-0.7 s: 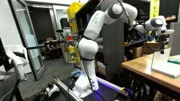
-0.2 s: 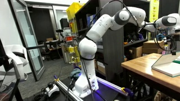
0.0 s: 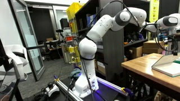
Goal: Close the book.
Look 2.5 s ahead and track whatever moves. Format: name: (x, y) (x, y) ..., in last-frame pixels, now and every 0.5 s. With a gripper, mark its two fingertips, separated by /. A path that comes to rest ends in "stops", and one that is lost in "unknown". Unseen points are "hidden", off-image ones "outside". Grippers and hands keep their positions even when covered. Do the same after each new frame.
gripper: (176, 55)/(174, 56) (175, 55)/(174, 55) (176, 55)/(174, 55) outside outside outside

